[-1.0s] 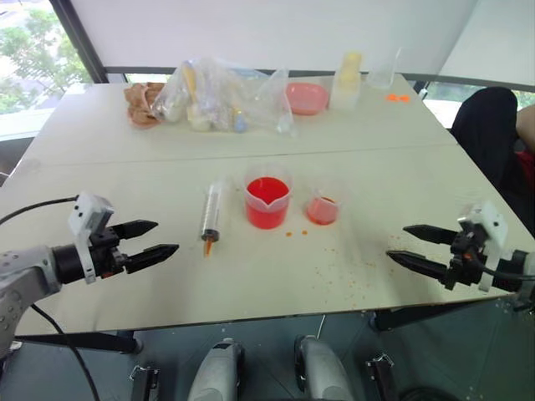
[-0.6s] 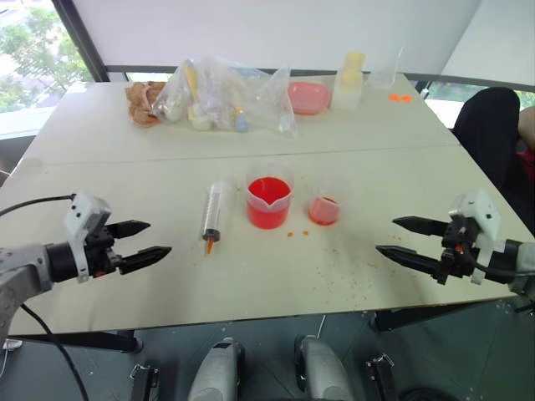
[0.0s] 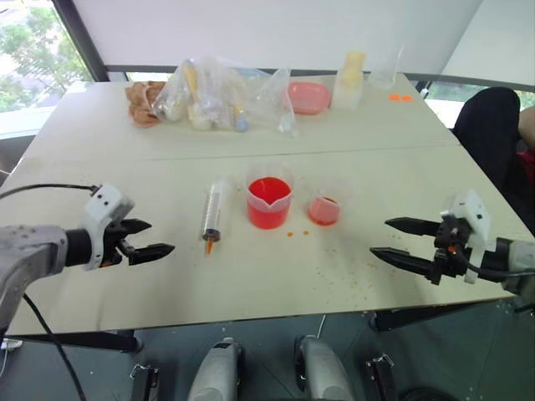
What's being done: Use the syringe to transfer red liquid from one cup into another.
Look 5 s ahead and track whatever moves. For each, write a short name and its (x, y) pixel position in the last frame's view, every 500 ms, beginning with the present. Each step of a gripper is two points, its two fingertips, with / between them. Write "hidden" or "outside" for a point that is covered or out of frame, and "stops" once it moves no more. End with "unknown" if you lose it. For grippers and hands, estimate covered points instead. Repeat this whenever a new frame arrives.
clear syringe with orange tip: (212, 214) (212, 214) (212, 214) (215, 213) (220, 139) (274, 102) (290, 140) (288, 154) (288, 155) (286, 149) (281, 142)
left gripper: (175, 247)/(151, 226) (218, 182)/(212, 175) (236, 200)/(209, 190) (231, 206)/(212, 198) (234, 128)/(224, 124) (291, 97)/(272, 85) (306, 140)/(288, 123) (304, 156)/(288, 136) (302, 160)/(287, 141) (298, 156)/(283, 138) (292, 150)/(277, 133)
right gripper: (369, 249)/(385, 221) (330, 236)/(339, 192) (317, 239)/(329, 196) (318, 233)/(330, 192) (345, 200)/(365, 160) (371, 99)/(409, 59) (342, 100)/(374, 54) (308, 109)/(333, 60) (303, 114)/(298, 102) (301, 105)/(297, 93) (312, 107)/(317, 89)

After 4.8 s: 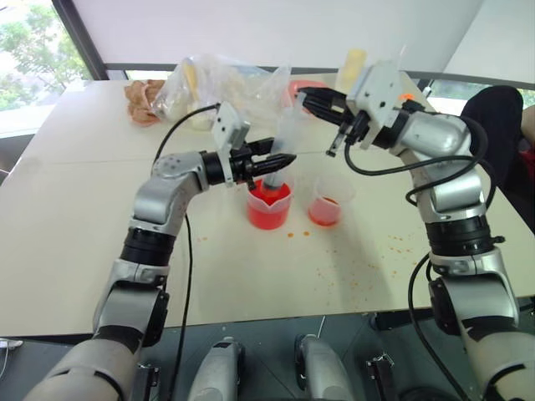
clear syringe with orange tip: (285, 148) (275, 133) (307, 94) (355, 96) (367, 123) (360, 140) (355, 149) (355, 150) (365, 135) (294, 72) (226, 103)
left gripper: (296, 156)/(281, 139) (287, 140)/(270, 126) (322, 95)/(301, 81) (370, 101)/(348, 84) (381, 132)/(361, 114) (373, 149)/(355, 130) (369, 157)/(352, 138) (371, 155)/(353, 136) (382, 140)/(362, 120) (309, 57)/(294, 45) (239, 80)/(230, 73)
right gripper: (300, 101)/(297, 89) (329, 116)/(347, 88) (386, 97)/(421, 65) (424, 67)/(469, 34) (417, 71)/(451, 42) (396, 91)/(408, 73) (382, 105)/(381, 92) (380, 109)/(381, 95) (385, 119)/(412, 95) (366, 151)/(400, 113) (326, 186)/(346, 141)

